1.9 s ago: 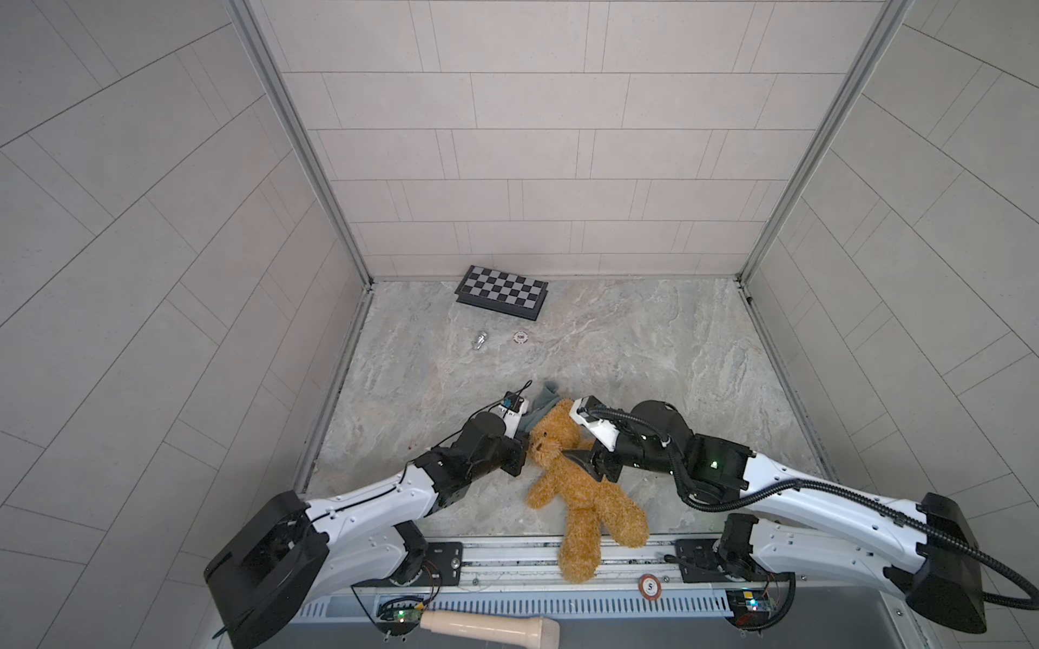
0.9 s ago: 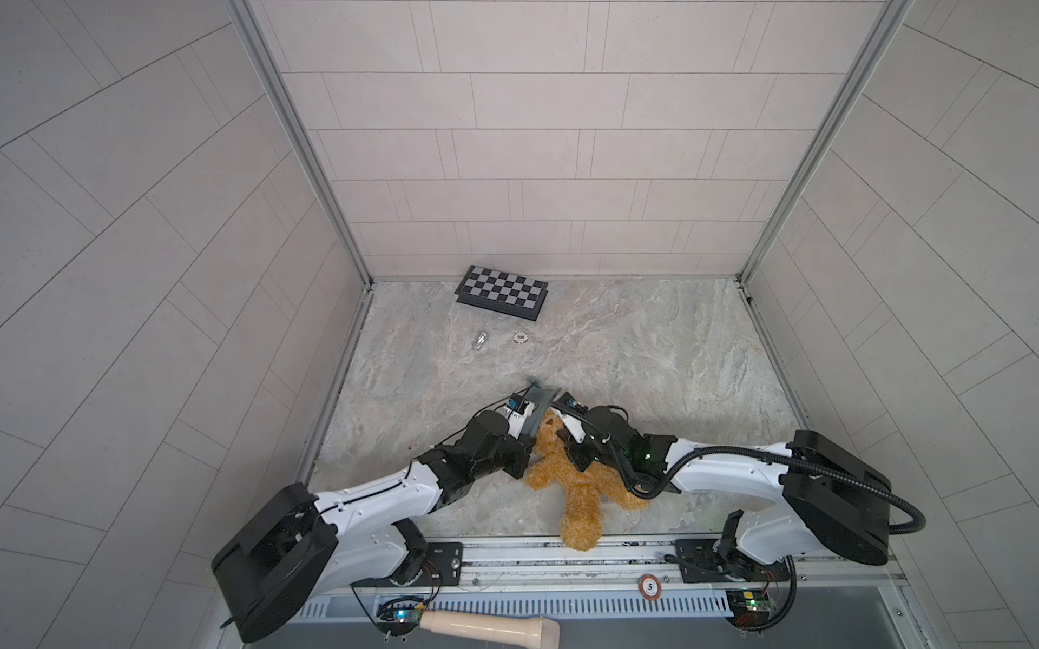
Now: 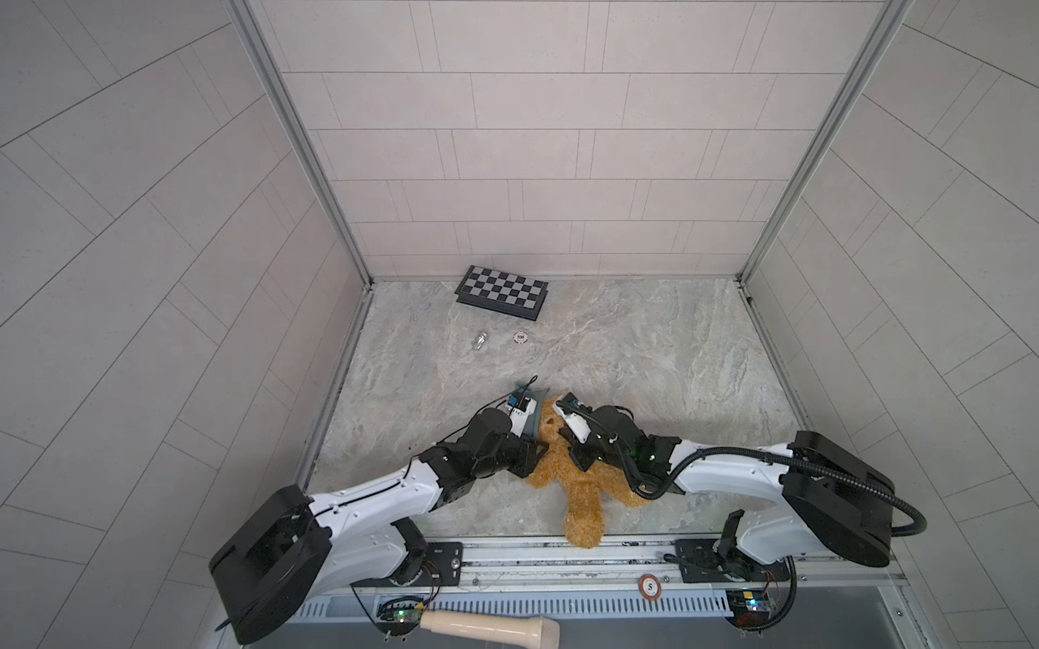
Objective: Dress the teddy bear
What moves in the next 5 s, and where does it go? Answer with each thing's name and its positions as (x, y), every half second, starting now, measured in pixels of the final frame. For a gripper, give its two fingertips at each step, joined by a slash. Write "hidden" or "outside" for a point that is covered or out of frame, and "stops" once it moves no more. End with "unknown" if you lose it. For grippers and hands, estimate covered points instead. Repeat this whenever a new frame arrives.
grey-green sweater: (528, 415) (523, 417) (523, 417) (523, 417) (525, 415) (527, 414) (530, 414) (536, 412) (541, 410) stops
left gripper: (544, 443)/(544, 449) (528, 407)/(524, 415) (511, 407)/(509, 413) (516, 411)/(514, 419) (522, 415)/(521, 422) (529, 414)/(528, 421) (537, 416)/(536, 422) (546, 417)/(544, 423) (552, 413)/(551, 420) (552, 412)/(550, 420) (543, 409)/(542, 417)

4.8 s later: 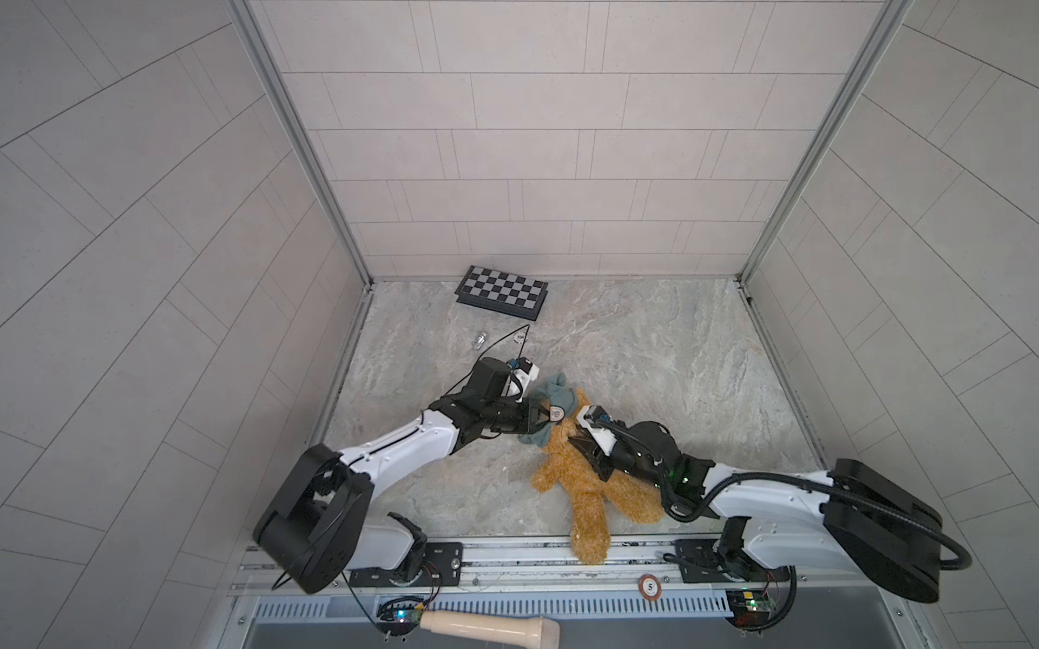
brown teddy bear: (588, 467) (563, 448) (553, 443) (552, 448) (551, 454) (550, 456) (550, 456) (546, 454) (544, 455) (543, 455) (538, 450)
grey-green sweater: (550, 407) (535, 395) (531, 394) (534, 402) stops
left gripper: (550, 412)/(549, 420) (533, 405)/(531, 412) (527, 406)/(525, 412) (528, 412)/(525, 418) (529, 418)/(526, 424) (530, 421)/(527, 427) stops
right gripper: (568, 438)/(576, 423) (564, 418)/(574, 397) (563, 413)/(573, 392) (566, 417)/(573, 402) (569, 420)/(573, 411) (573, 421)/(576, 415) (576, 409)/(580, 404) (571, 398)/(572, 391) (570, 400)/(569, 391) (571, 414)/(573, 400) (567, 409)/(568, 390)

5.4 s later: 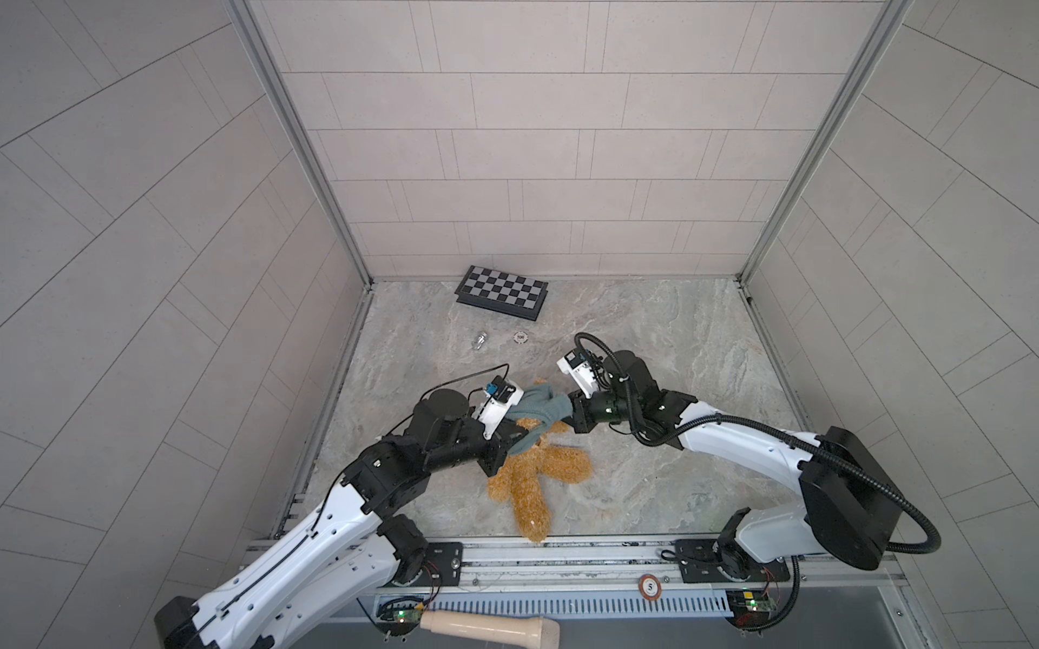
brown teddy bear: (534, 454) (546, 463) (554, 475) (552, 478) (549, 478) (544, 475) (547, 468) (554, 463) (564, 461) (572, 460) (575, 463)
grey-green sweater: (539, 410) (548, 419) (550, 428) (549, 430) (551, 428) (553, 425) (550, 419) stops
right gripper: (563, 419)/(568, 399) (580, 408)/(582, 392) (584, 414)/(591, 392) (576, 415)/(580, 400) (577, 412)/(580, 402) (587, 406)/(589, 398) (580, 428)/(590, 397) (569, 432)/(588, 405) (574, 430)/(587, 410) (580, 430)/(586, 413) (578, 435)/(584, 418)

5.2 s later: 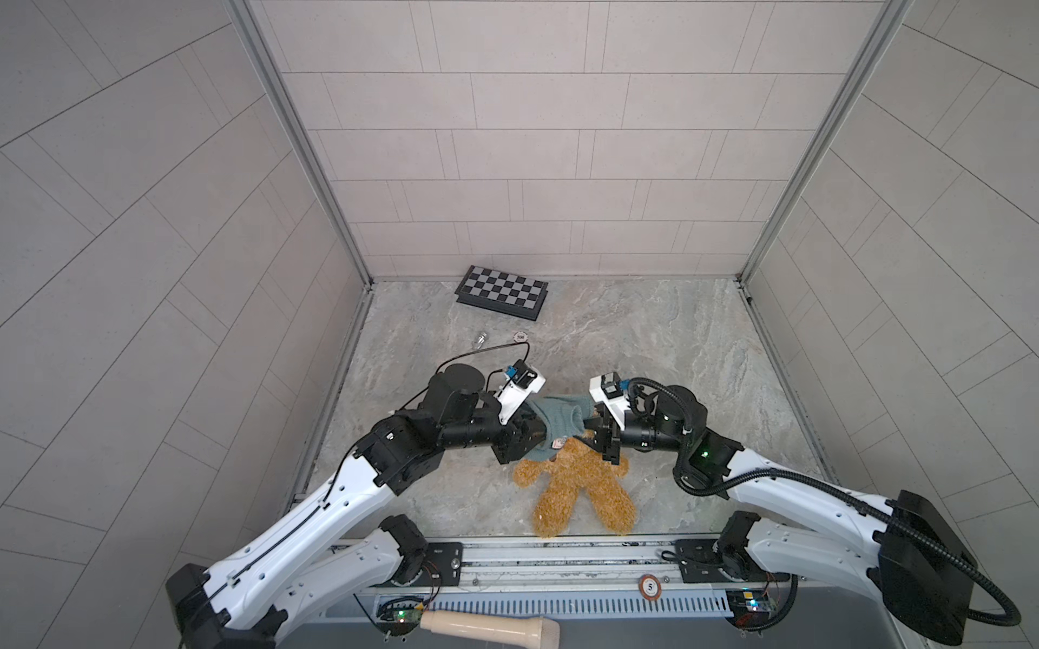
brown teddy bear: (576, 464) (578, 466) (573, 467) (570, 467) (563, 464) (563, 464) (563, 463) (562, 462) stops
right gripper: (576, 436)/(583, 420) (575, 436)/(583, 420) (568, 436)/(576, 423) (567, 435)/(580, 422) (570, 425)/(584, 391) (568, 409)/(576, 396) (566, 405)/(572, 394) (564, 401)/(568, 393) (562, 398)/(563, 391) (568, 399)/(570, 392) (574, 400)/(576, 394)

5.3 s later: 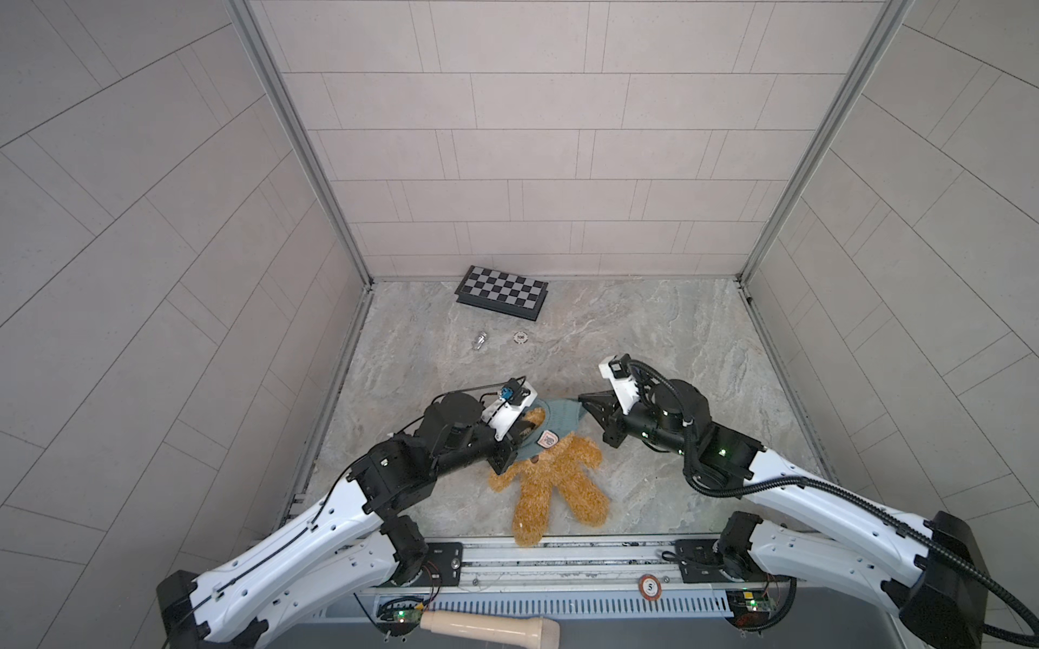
brown teddy bear: (552, 462) (545, 456) (548, 460) (550, 464) (543, 460) (535, 457) (526, 454) (520, 448) (537, 417) (554, 387) (564, 361)
grey-green sweater: (549, 425) (542, 417) (545, 418) (547, 419) (542, 417) (537, 415) (531, 414) (525, 411) (520, 389) (516, 367) (514, 348)
left gripper: (536, 425)/(531, 433) (529, 419)/(524, 427) (531, 417)/(526, 426) (532, 415)/(528, 425) (527, 411)/(523, 419) (521, 407)/(518, 414) (514, 402)/(511, 409) (506, 395)/(503, 403) (505, 380)/(503, 389) (504, 366)/(502, 375) (505, 354)/(504, 363)
right gripper: (578, 401)/(580, 394) (580, 404)/(584, 396) (573, 419)/(577, 408) (567, 435)/(570, 420) (563, 437)/(566, 425) (559, 439)/(562, 430) (555, 443)/(558, 437) (550, 446)/(553, 439) (546, 420)/(549, 413) (543, 395)/(546, 387) (527, 390)/(534, 381)

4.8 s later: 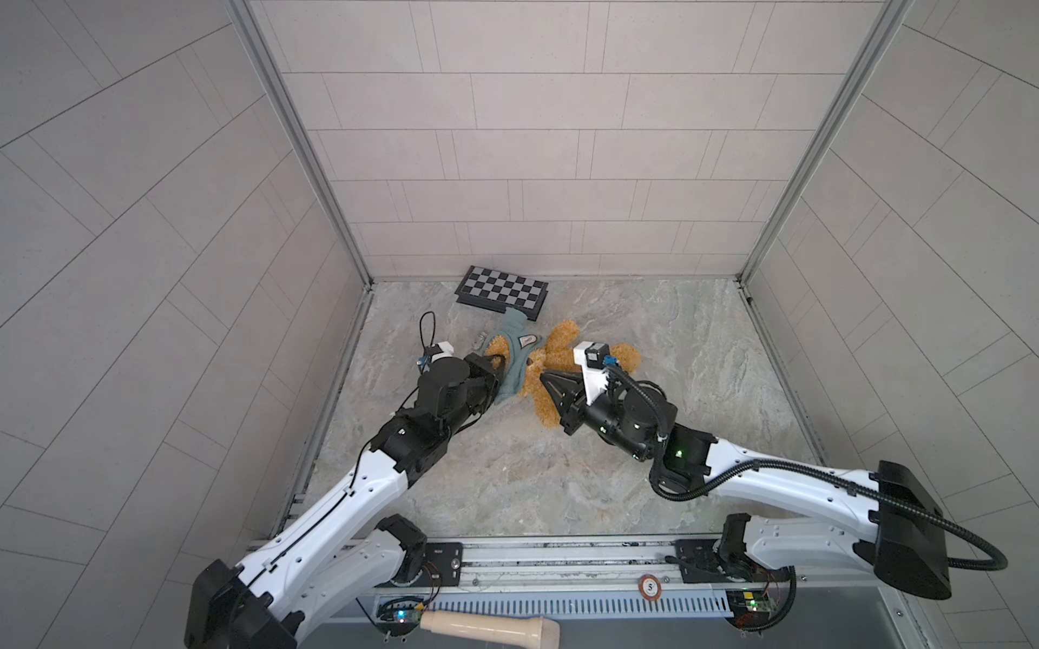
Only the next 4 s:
brown teddy bear: (565, 368) (567, 358) (574, 357) (576, 357) (575, 360) (575, 363) (570, 362) (560, 381) (557, 389)
grey-green sweater: (513, 354) (518, 347) (523, 348) (525, 346) (528, 349) (533, 357) (530, 365) (533, 375) (534, 378)
right gripper: (541, 380)/(544, 372) (521, 393)/(530, 384) (526, 387)/(532, 380) (531, 384)/(535, 378) (540, 389)/(542, 382) (551, 398)/(554, 391) (560, 397)/(563, 390) (561, 411)/(565, 406) (562, 414)/(567, 409)

